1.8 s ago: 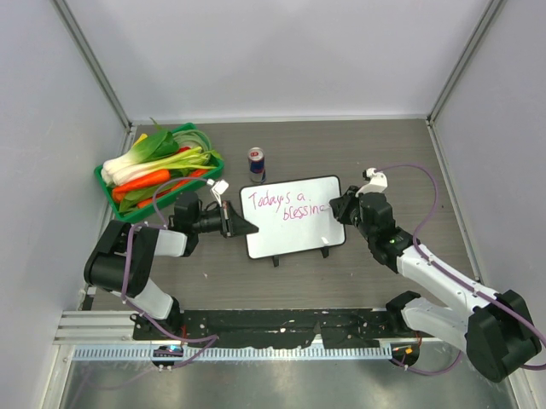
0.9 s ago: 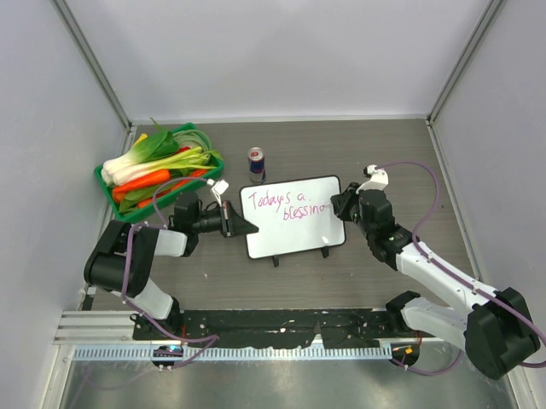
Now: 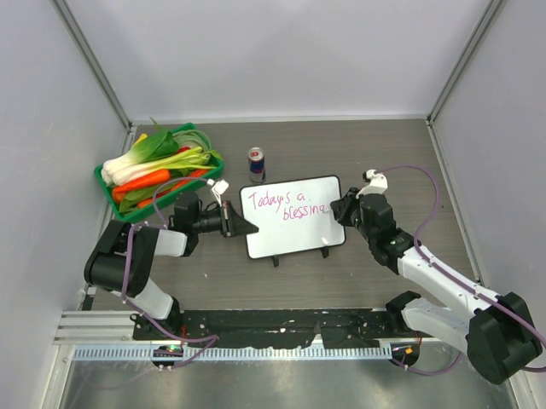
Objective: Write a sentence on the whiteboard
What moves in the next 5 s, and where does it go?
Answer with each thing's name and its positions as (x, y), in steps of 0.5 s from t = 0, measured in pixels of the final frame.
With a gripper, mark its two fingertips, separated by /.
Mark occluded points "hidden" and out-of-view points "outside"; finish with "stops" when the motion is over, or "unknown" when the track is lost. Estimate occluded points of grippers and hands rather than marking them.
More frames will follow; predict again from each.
white marker with pink cap: (341, 205) (340, 210) (338, 211) (336, 210) (343, 204) (349, 204) (348, 205) (346, 205) (347, 204) (352, 203) (352, 204)
robot's right gripper: (333, 204)/(337, 204) (332, 209)/(336, 209) (328, 211)/(332, 211) (324, 209)/(328, 210) (336, 201)/(340, 202) (342, 201)/(345, 202) (340, 203)/(343, 204) (338, 203)/(342, 204) (339, 203)/(343, 204) (344, 200)/(348, 201) (345, 202)/(349, 203)

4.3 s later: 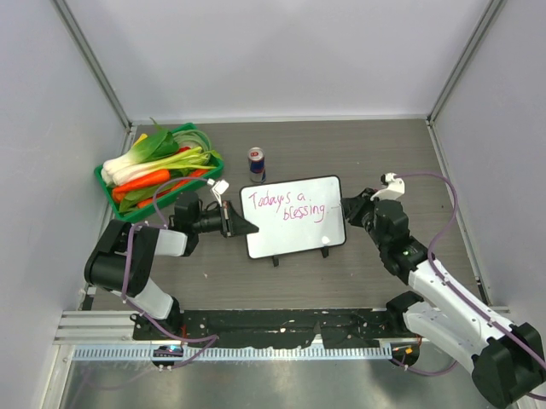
white marker with pink cap: (352, 203) (352, 204) (351, 205) (350, 206) (349, 206) (346, 208) (344, 211) (342, 218) (339, 232) (336, 246) (335, 258)
robot's right gripper: (344, 200)/(347, 201) (345, 202)/(349, 203) (345, 203)/(348, 204) (342, 203)/(345, 204) (340, 204)/(344, 205) (337, 206)/(341, 207) (335, 208)/(339, 209) (334, 217)/(337, 218) (332, 226)/(335, 227) (328, 245)/(331, 246) (327, 260)/(330, 262)

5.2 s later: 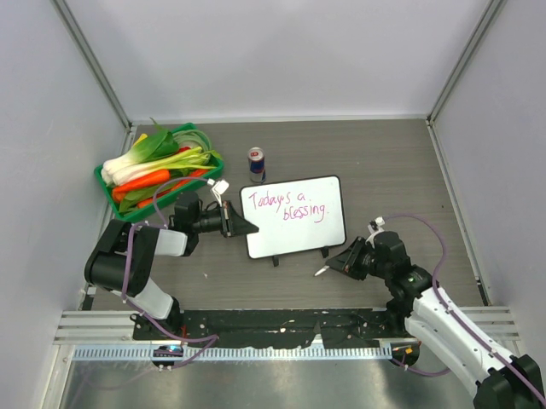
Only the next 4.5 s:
robot's left gripper: (257, 229)/(258, 229) (257, 229)/(258, 229) (257, 229)/(258, 229) (250, 231)/(257, 231) (246, 231)/(259, 231) (240, 226)/(254, 228) (222, 231)/(240, 228) (205, 240)/(225, 231) (201, 234)/(223, 220) (196, 212)/(219, 196)
robot's right gripper: (327, 263)/(330, 265) (323, 262)/(334, 271) (321, 259)/(335, 271) (323, 259)/(338, 272) (324, 258)/(339, 269) (322, 253)/(340, 266) (322, 254)/(341, 264) (323, 248)/(343, 259) (328, 225)/(352, 234) (337, 206)/(365, 214)

